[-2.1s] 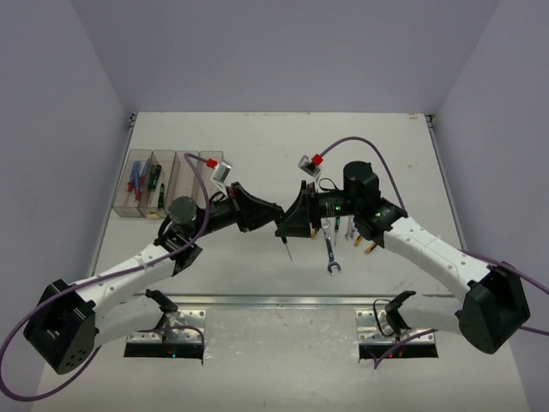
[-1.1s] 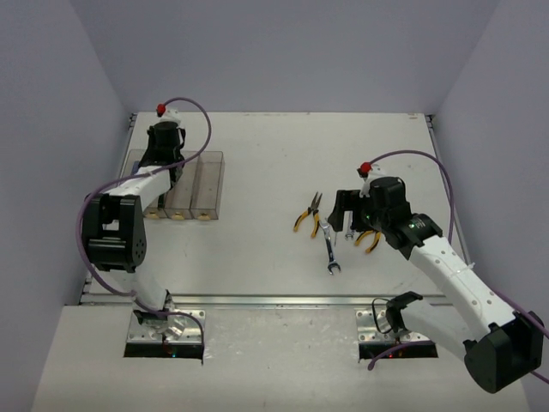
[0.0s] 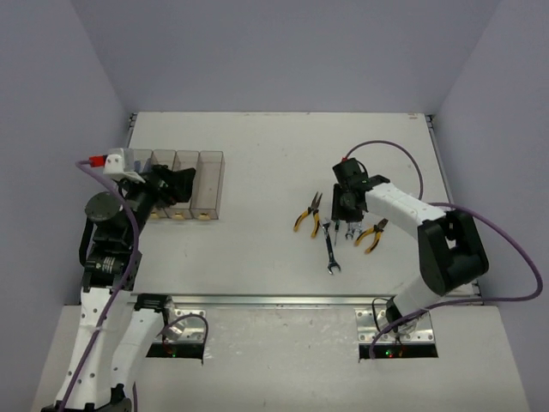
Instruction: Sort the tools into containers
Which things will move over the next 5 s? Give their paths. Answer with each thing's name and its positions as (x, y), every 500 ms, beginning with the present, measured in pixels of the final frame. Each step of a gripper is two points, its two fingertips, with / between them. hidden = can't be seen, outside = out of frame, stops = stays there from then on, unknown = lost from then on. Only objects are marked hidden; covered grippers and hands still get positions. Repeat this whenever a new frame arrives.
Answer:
green and black screwdriver: (337, 226) (332, 222) (305, 205) (292, 238) (293, 234) hidden hidden hidden hidden (156, 183) (156, 183)
robot's left gripper: (162, 169)/(192, 169) (184, 198)/(210, 199) (247, 211)/(259, 215) (281, 201)/(287, 208) (286, 188)/(287, 189) (152, 127)/(155, 127) (145, 161)/(152, 161) (141, 134)/(175, 130) (173, 198)/(202, 197) (180, 198)/(208, 201) (182, 198)/(210, 202)
robot's right gripper: (336, 219)/(346, 220) (338, 217)/(339, 218) (297, 202)/(298, 202) (285, 227)/(285, 226) (285, 225)/(295, 213) (330, 208)/(357, 209) (332, 210)/(358, 210) (335, 216)/(362, 218) (332, 220)/(340, 221) (315, 230)/(322, 230) (315, 229)/(316, 229)

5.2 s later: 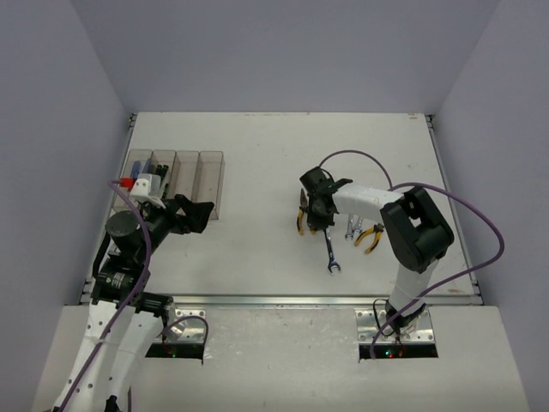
yellow-handled pliers: (305, 214) (297, 216) (293, 222) (293, 226) (294, 225) (291, 221) (288, 216) (287, 210) (250, 187) (198, 176) (183, 187)
robot's left gripper: (185, 199)/(212, 203) (213, 220)/(232, 220) (217, 214)/(236, 215) (193, 197)/(218, 200) (189, 202)/(216, 205) (233, 241)/(249, 240) (267, 224)/(278, 225) (285, 213)/(286, 213) (260, 182)/(262, 182) (188, 164)/(190, 164) (168, 183)/(189, 184)
robot's right gripper: (314, 228)/(314, 228) (306, 218)/(307, 218) (306, 227)/(306, 227) (303, 235)/(307, 235) (300, 226)/(302, 226) (299, 228)/(301, 227) (290, 222)/(291, 222) (291, 219)/(292, 219) (294, 220)/(314, 212) (318, 216)/(341, 212) (319, 218)/(342, 214)

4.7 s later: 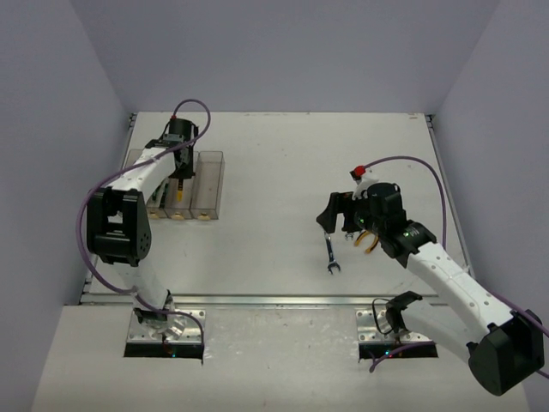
yellow-handled pliers: (372, 234) (372, 234) (372, 234) (373, 235) (372, 233) (365, 222) (325, 222) (293, 220) (229, 164) (179, 171) (183, 192)
robot's left gripper: (178, 177)/(180, 177) (162, 175)/(192, 175) (163, 195)/(193, 190) (183, 208)/(212, 207) (190, 210)/(218, 210) (224, 213)/(244, 215) (282, 210)/(296, 212) (299, 204)/(299, 204) (218, 138)/(219, 138) (175, 166)/(176, 166) (167, 171)/(189, 173)
robot's right gripper: (319, 218)/(342, 214) (322, 218)/(348, 216) (366, 226)/(385, 235) (374, 243)/(382, 248) (375, 242)/(376, 242) (366, 230)/(367, 230) (311, 224)/(311, 224) (300, 227)/(300, 227) (326, 212)/(355, 211) (325, 227)/(352, 224) (323, 228)/(350, 226)

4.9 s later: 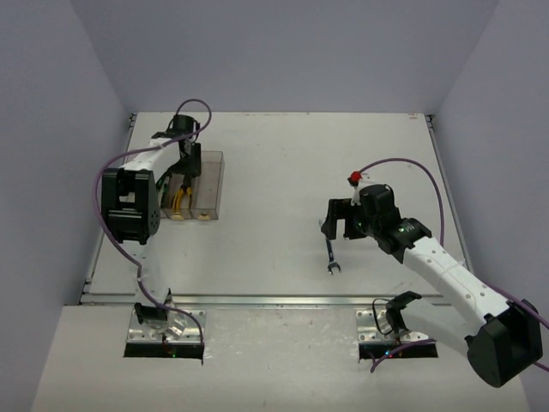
large silver wrench: (329, 246) (329, 246) (329, 246) (327, 246) (314, 243) (297, 238) (283, 223) (264, 187) (204, 162) (208, 191) (208, 191)
robot's left gripper: (171, 175)/(188, 177) (134, 157)/(167, 143) (167, 206)/(195, 198) (173, 203)/(201, 199) (224, 234)/(244, 229) (271, 226)/(286, 223) (284, 211)/(287, 210) (266, 165)/(266, 165) (196, 135)/(196, 135) (192, 164)/(214, 165) (186, 164)/(219, 163)
robot's right gripper: (323, 228)/(350, 225) (328, 239)/(352, 238) (325, 248)/(337, 246) (326, 247)/(327, 247) (319, 238)/(321, 238) (297, 234)/(298, 234) (285, 241)/(287, 240) (296, 225)/(321, 217) (325, 225)/(353, 221) (324, 226)/(352, 222) (349, 223)/(368, 226)

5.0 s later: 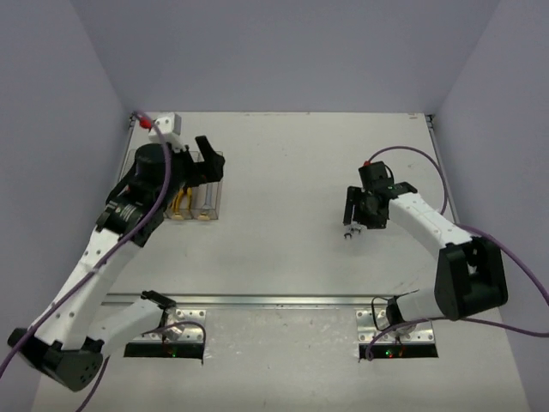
medium silver wrench: (362, 214) (361, 214) (364, 214) (366, 215) (346, 217) (300, 225) (288, 224) (224, 159) (213, 185) (211, 193) (211, 193)
robot's left gripper: (188, 161)/(221, 159) (188, 208)/(218, 209) (189, 206)/(219, 208) (194, 206)/(223, 209) (235, 205)/(255, 206) (275, 208)/(290, 208) (289, 202)/(289, 202) (217, 130)/(217, 130) (199, 161)/(207, 162) (174, 140)/(207, 138) (182, 190)/(212, 191)
robot's right gripper: (347, 223)/(366, 226) (362, 211)/(373, 215) (364, 215)/(369, 217) (366, 216)/(366, 216) (352, 215)/(352, 215) (297, 225)/(297, 224) (284, 224)/(286, 224) (324, 204)/(352, 205) (327, 218)/(355, 217) (337, 219)/(356, 222) (347, 215)/(353, 216)

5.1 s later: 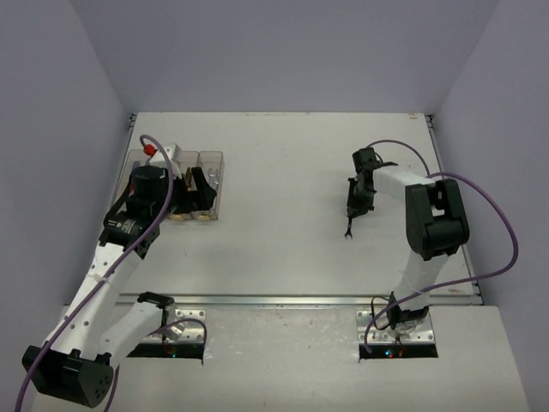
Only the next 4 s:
small silver wrench: (350, 219) (347, 226) (319, 223) (288, 221) (260, 196) (218, 169) (205, 188) (203, 192) (202, 194)
robot's left gripper: (183, 192)/(213, 193) (203, 196)/(229, 195) (260, 202)/(277, 201) (276, 198)/(284, 198) (282, 198)/(283, 198) (212, 138)/(212, 138) (193, 167)/(213, 170) (146, 151)/(182, 146) (125, 205)/(162, 197)
robot's right gripper: (350, 216)/(352, 216) (348, 223)/(348, 223) (307, 218)/(307, 218) (283, 221)/(283, 221) (270, 220)/(293, 209) (318, 207)/(347, 200) (321, 215)/(350, 208) (342, 207)/(374, 202) (375, 217)/(411, 212)

